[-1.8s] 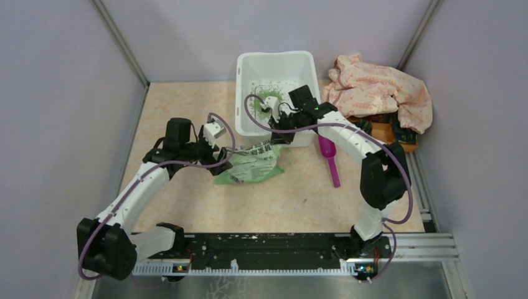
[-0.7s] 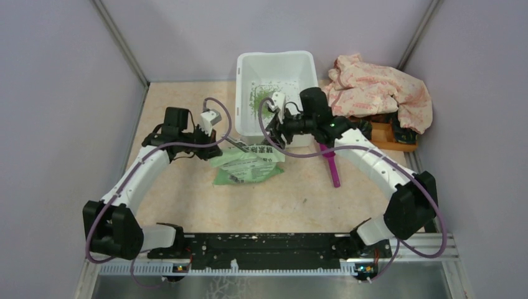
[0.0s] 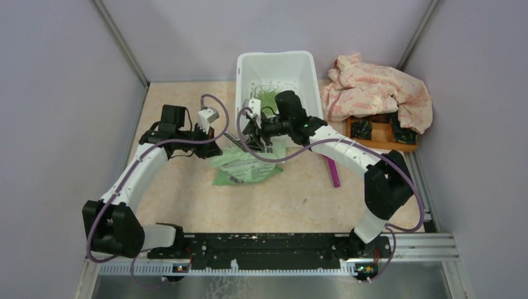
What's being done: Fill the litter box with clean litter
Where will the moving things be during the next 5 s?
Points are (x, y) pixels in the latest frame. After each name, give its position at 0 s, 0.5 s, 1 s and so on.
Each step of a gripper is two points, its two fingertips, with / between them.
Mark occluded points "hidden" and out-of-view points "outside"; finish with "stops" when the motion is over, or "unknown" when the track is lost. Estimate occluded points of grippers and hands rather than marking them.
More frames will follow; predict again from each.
green litter bag with clip: (248, 164) (248, 164) (248, 163) (246, 163) (241, 165) (237, 166) stops
robot's left gripper: (222, 152)/(222, 152) (222, 152)/(222, 152) (221, 151)/(221, 151) (221, 149)/(221, 149) (219, 148)/(219, 148) (218, 147)/(218, 147) (213, 145)/(213, 145) (210, 142)/(210, 142) (200, 137)/(212, 134) (201, 154)/(209, 143) (206, 154)/(207, 153)
robot's right gripper: (241, 147)/(242, 135) (239, 143)/(239, 138) (237, 139)/(238, 134) (243, 145)/(243, 140) (239, 149)/(239, 144) (234, 151)/(233, 146) (231, 146)/(231, 140) (236, 146)/(236, 141) (236, 146)/(236, 141) (240, 148)/(240, 142) (241, 148)/(241, 142)

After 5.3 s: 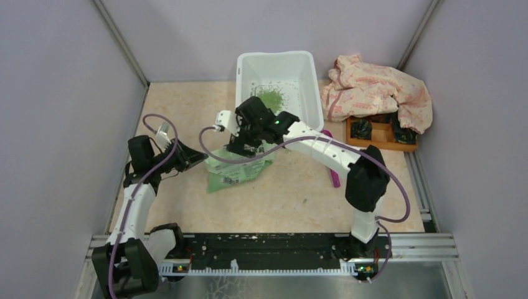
green litter bag with clip: (238, 167) (237, 168) (237, 170) (236, 171) (235, 173) (241, 174) (247, 174) stops
robot's left gripper: (207, 156)/(208, 155) (205, 159)/(205, 158) (204, 162)/(205, 162) (204, 167)/(205, 167) (204, 167)/(204, 166) (207, 159)/(207, 159) (222, 144)/(222, 144) (217, 145)/(221, 144) (215, 151)/(222, 148) (217, 155)/(222, 152) (217, 155)/(223, 152)
robot's right gripper: (242, 152)/(248, 127) (255, 147)/(260, 127) (251, 156)/(252, 137) (244, 156)/(244, 142) (246, 154)/(246, 151) (260, 159)/(260, 158) (277, 168)/(279, 165) (263, 156)/(272, 139) (253, 154)/(260, 140) (248, 155)/(253, 144) (247, 157)/(251, 148)

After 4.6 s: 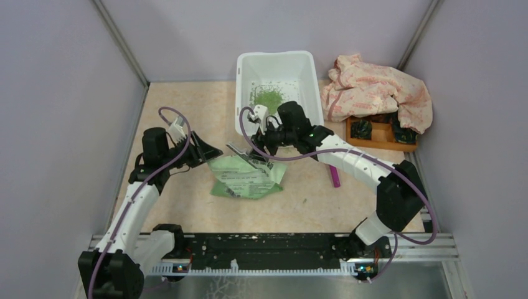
robot's left gripper: (217, 155)/(222, 152) (217, 155)/(223, 152) (217, 151)/(223, 148) (216, 150)/(222, 146) (216, 150)/(222, 147) (209, 147)/(214, 143) (211, 157)/(214, 155) (212, 165)/(212, 165) (209, 166)/(211, 165) (212, 163)/(212, 162) (210, 162)/(214, 153)
robot's right gripper: (248, 156)/(253, 145) (247, 157)/(251, 148) (247, 157)/(249, 149) (245, 157)/(246, 153) (247, 158)/(248, 153) (246, 159)/(247, 154) (246, 161)/(247, 156) (246, 162)/(247, 157) (246, 163)/(247, 158) (248, 168)/(249, 163) (247, 170)/(248, 165)

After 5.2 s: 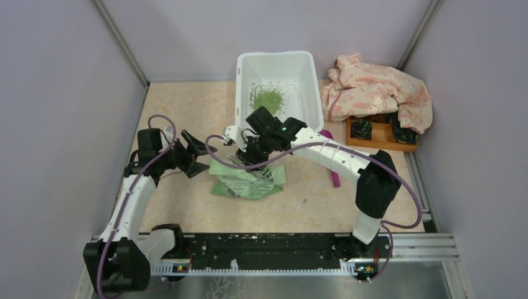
robot's left gripper: (209, 165)/(216, 149) (212, 169)/(218, 151) (215, 175)/(217, 153) (214, 183)/(216, 159) (216, 175)/(217, 150) (217, 173)/(217, 147) (217, 172)/(216, 146) (218, 171)/(218, 148) (220, 173)/(222, 156) (224, 172)/(224, 170) (223, 168)/(223, 167)
robot's right gripper: (247, 171)/(248, 166) (247, 173)/(247, 168) (249, 177)/(249, 171) (248, 177)/(249, 172) (247, 177)/(248, 172) (247, 177)/(248, 172) (247, 177)/(248, 172) (247, 177)/(248, 172) (246, 179)/(247, 174) (244, 184)/(245, 179) (245, 180)/(246, 174)

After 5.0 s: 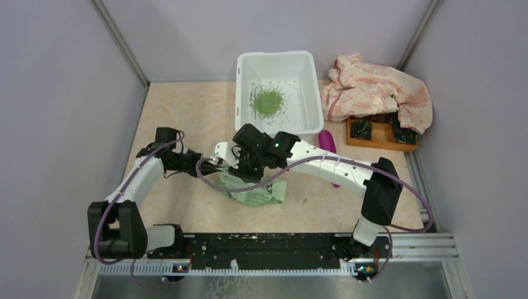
green litter bag with clip: (252, 187) (242, 182) (238, 178) (236, 178) (235, 178) (234, 178) (234, 178) (234, 178) (235, 178) (234, 179) (229, 182)
robot's left gripper: (223, 168)/(223, 168) (220, 161)/(220, 161) (217, 157)/(217, 157) (217, 158)/(217, 158) (217, 158)/(217, 158) (217, 158)/(217, 158) (217, 158)/(217, 158) (215, 158)/(215, 158) (215, 158)/(215, 158) (214, 159)/(214, 159) (212, 163)/(212, 163)
robot's right gripper: (245, 180)/(246, 175) (243, 175)/(244, 170) (242, 172)/(243, 166) (248, 176)/(255, 158) (240, 183)/(247, 165) (236, 181)/(244, 164) (238, 171)/(244, 162) (237, 168)/(239, 163) (237, 170)/(239, 165) (238, 170)/(240, 165) (237, 177)/(238, 171)

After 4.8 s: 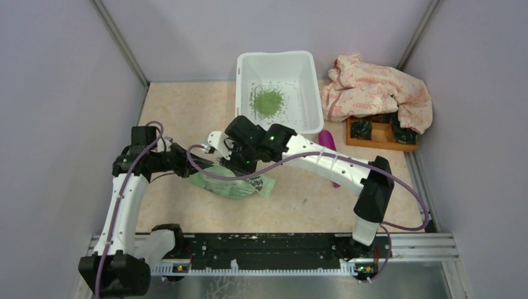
green litter bag with clip: (231, 181) (226, 183) (221, 185) (218, 185) (214, 182) (214, 182) (215, 182) (215, 182) stops
robot's right gripper: (237, 174)/(239, 169) (236, 182)/(237, 177) (234, 182)/(235, 177) (233, 180)/(234, 175) (243, 187)/(250, 165) (236, 185)/(248, 161) (229, 182)/(243, 161) (231, 174)/(239, 163) (230, 169)/(233, 165) (236, 173)/(237, 168) (234, 173)/(236, 168)

